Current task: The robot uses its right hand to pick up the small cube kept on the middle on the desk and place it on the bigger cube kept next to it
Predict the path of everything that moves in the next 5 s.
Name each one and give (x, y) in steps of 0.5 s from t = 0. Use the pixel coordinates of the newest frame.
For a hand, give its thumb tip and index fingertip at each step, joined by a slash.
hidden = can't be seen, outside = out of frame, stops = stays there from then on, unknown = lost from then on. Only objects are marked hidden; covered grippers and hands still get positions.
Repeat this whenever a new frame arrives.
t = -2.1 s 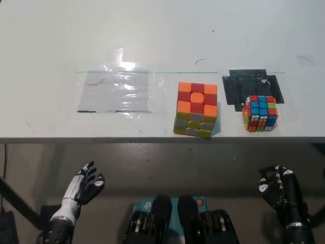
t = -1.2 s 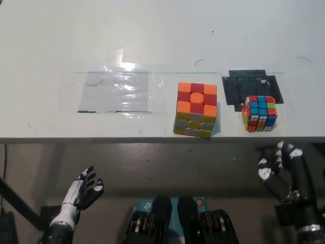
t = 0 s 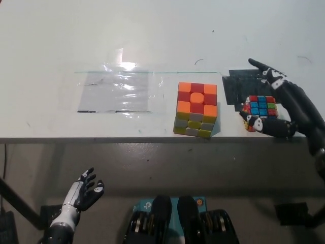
small multicoloured puzzle cube: (259, 113) (259, 113) (260, 114) (261, 113) (262, 112) (262, 111) (266, 110) (267, 111) (266, 111) (266, 109) (265, 107)
left robot hand: (100, 180)/(93, 168) (100, 180)/(93, 167) (99, 178)/(92, 165) (98, 175)/(91, 163) (98, 174)/(90, 162) (96, 173)/(88, 161) (94, 174)/(86, 163) stops
right robot hand: (240, 112)/(249, 60) (244, 105)/(248, 59) (237, 114)/(238, 75) (232, 121)/(231, 86) (236, 116)/(233, 81) (233, 116)/(227, 81) (239, 119)/(233, 85) (247, 119)/(239, 83) (251, 124)/(247, 88) (250, 117)/(253, 93) (246, 108)/(254, 94)

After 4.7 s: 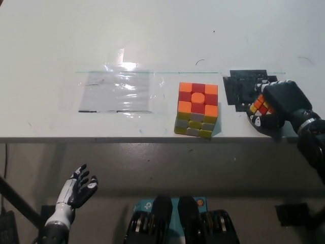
small multicoloured puzzle cube: (266, 107) (265, 107) (260, 99) (256, 90) (247, 74) (225, 82) (208, 90) (210, 94) (201, 91) (200, 93) (199, 94)
right robot hand: (248, 110)/(254, 93) (245, 106)/(253, 95) (241, 100)/(247, 90) (236, 90)/(242, 82) (225, 73)/(232, 64) (203, 81)/(209, 71) (186, 90)/(192, 81) (189, 93)/(195, 85) (180, 91)/(185, 82) (177, 94)/(183, 85) (175, 99)/(179, 82)

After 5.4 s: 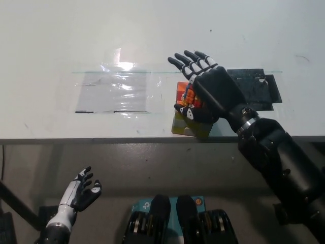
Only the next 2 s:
left robot hand: (97, 180)/(90, 167) (97, 181)/(90, 167) (96, 183)/(90, 170) (95, 187)/(88, 174) (95, 188)/(88, 175)
right robot hand: (175, 106)/(169, 59) (170, 104)/(163, 57) (164, 101)/(157, 47) (207, 106)/(209, 51) (296, 120)/(314, 76)

